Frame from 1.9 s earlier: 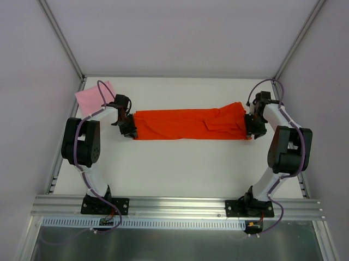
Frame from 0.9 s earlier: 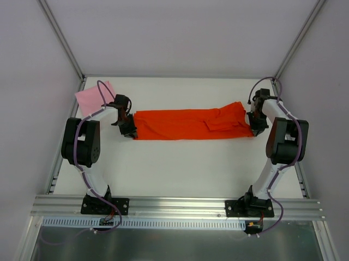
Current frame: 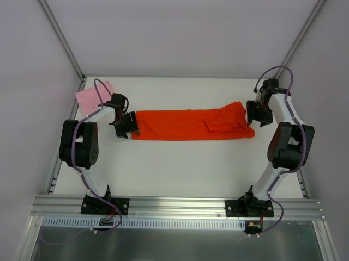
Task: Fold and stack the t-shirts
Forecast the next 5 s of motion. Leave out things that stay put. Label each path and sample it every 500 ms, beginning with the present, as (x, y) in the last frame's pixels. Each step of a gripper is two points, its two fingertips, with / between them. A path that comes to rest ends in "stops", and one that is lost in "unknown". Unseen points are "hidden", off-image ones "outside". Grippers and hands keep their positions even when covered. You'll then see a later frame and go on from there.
orange t-shirt: (194, 124) (194, 124) (194, 124) (192, 125) (189, 128) (184, 132) (178, 138) (176, 139) stops
robot's left gripper: (128, 137)/(138, 134) (137, 105)/(150, 112) (155, 112)/(161, 125) (147, 117)/(155, 129) (143, 125)/(154, 134) (145, 145)/(159, 153) (152, 170)/(169, 172) (159, 179)/(175, 179) (155, 152)/(175, 152) (139, 153)/(159, 152) (142, 154)/(162, 155)
robot's right gripper: (248, 125)/(260, 126) (225, 110)/(241, 120) (223, 109)/(233, 122) (220, 111)/(230, 123) (218, 111)/(230, 122) (208, 110)/(222, 118) (179, 103)/(194, 107) (165, 104)/(180, 104) (186, 83)/(204, 82) (185, 108)/(201, 108) (183, 105)/(198, 105)

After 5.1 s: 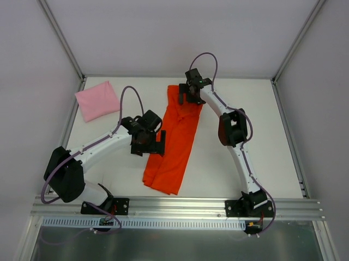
orange t-shirt: (176, 139) (175, 138) (175, 138) (175, 138) (175, 138) (176, 137) (177, 137) (177, 138) (177, 139) (177, 136) (179, 127)
robot's left gripper: (143, 155)/(162, 155) (144, 155)/(164, 156) (142, 157)/(160, 154) (140, 154)/(158, 150) (135, 155)/(153, 152) (130, 159)/(148, 155) (139, 169)/(153, 164) (154, 177)/(167, 171) (148, 181)/(158, 177) (146, 185)/(154, 182) (151, 173)/(151, 173)
robot's right gripper: (182, 104)/(198, 104) (180, 102)/(195, 102) (188, 90)/(205, 92) (193, 166)/(209, 170) (173, 182)/(186, 185) (173, 189)/(177, 190) (193, 182)/(193, 182) (192, 182)/(193, 182) (182, 192)/(183, 192) (179, 193)/(179, 193) (179, 183)/(179, 183)

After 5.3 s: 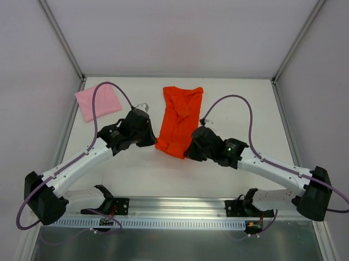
robot's left gripper: (156, 141)/(156, 141) (164, 119)/(164, 119) (164, 114)/(164, 114) (165, 120)/(165, 120) (160, 111)/(173, 109) (162, 97)/(170, 96) (164, 138)/(164, 138) (165, 142)/(166, 142) (166, 141)/(166, 141) (159, 129)/(171, 128) (153, 139)/(166, 137)
robot's right gripper: (185, 154)/(185, 154) (191, 130)/(191, 130) (190, 122)/(190, 122) (192, 125)/(192, 125) (191, 117)/(198, 119) (194, 93)/(200, 95) (181, 126)/(182, 126) (184, 130)/(185, 130) (187, 103)/(190, 103) (186, 102)/(201, 100) (187, 150)/(200, 151)

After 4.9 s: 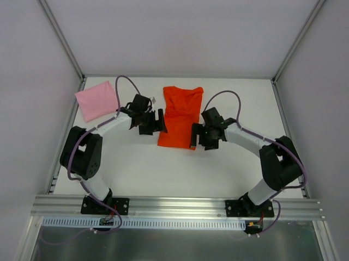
orange t-shirt: (180, 117) (180, 117) (180, 117) (180, 117) (180, 118) (180, 130) (182, 139) (183, 136) (183, 136) (184, 138) (185, 138)
robot's left gripper: (153, 133)/(167, 131) (156, 140)/(166, 139) (159, 141)/(168, 139) (155, 144)/(162, 142) (160, 144)/(160, 144) (158, 164)/(159, 164) (151, 161)/(152, 161) (150, 158)/(167, 157) (162, 169)/(175, 159) (176, 176)/(185, 162) (180, 164)/(180, 164)
robot's right gripper: (190, 147)/(204, 148) (187, 147)/(196, 149) (188, 146)/(194, 147) (189, 146)/(193, 147) (191, 147)/(191, 147) (194, 164)/(194, 164) (203, 168)/(203, 168) (201, 145)/(201, 145) (201, 141)/(201, 141) (204, 148)/(204, 148) (207, 153)/(207, 153)

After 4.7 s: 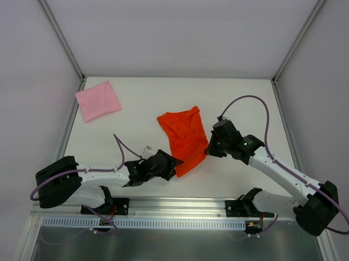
orange t-shirt: (185, 139) (185, 138) (182, 130) (182, 125) (182, 122) (181, 122) (181, 122) (181, 124) stops
robot's left gripper: (178, 169)/(182, 161) (178, 163)/(178, 163) (162, 138)/(162, 137) (162, 120)/(162, 120) (164, 110)/(165, 109) (158, 117)/(169, 104) (162, 112)/(174, 105) (172, 133)/(177, 131) (165, 134)/(181, 131) (178, 116)/(192, 116) (186, 133)/(196, 134)
robot's right gripper: (206, 151)/(206, 151) (208, 151)/(208, 151) (196, 122)/(196, 122) (195, 109)/(195, 109) (196, 105)/(196, 105) (189, 99)/(201, 101) (194, 118)/(201, 119) (199, 137)/(202, 137) (200, 135)/(207, 135) (191, 99)/(201, 100) (189, 108)/(195, 108)

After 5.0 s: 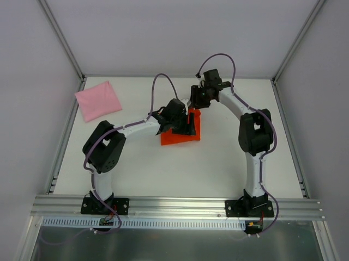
orange t-shirt: (180, 127) (180, 126) (179, 126) (179, 126) (179, 126) (179, 125) (178, 125) (166, 127) (152, 129) (149, 130) (144, 128)
robot's left gripper: (186, 133)/(196, 134) (192, 135)/(196, 136) (186, 135)/(198, 137) (150, 107)/(167, 102) (154, 127)/(167, 121) (163, 127)/(168, 125) (166, 124)/(167, 124) (149, 126)/(150, 126) (135, 128)/(135, 127) (135, 130)/(136, 130) (129, 126)/(130, 126)
robot's right gripper: (189, 108)/(195, 108) (191, 111)/(191, 111) (193, 96)/(201, 98) (200, 94)/(216, 95) (210, 121)/(226, 124) (215, 117)/(232, 121) (208, 128)/(223, 134) (191, 124)/(205, 128) (171, 114)/(183, 116) (169, 118)/(172, 118) (174, 122)/(179, 123)

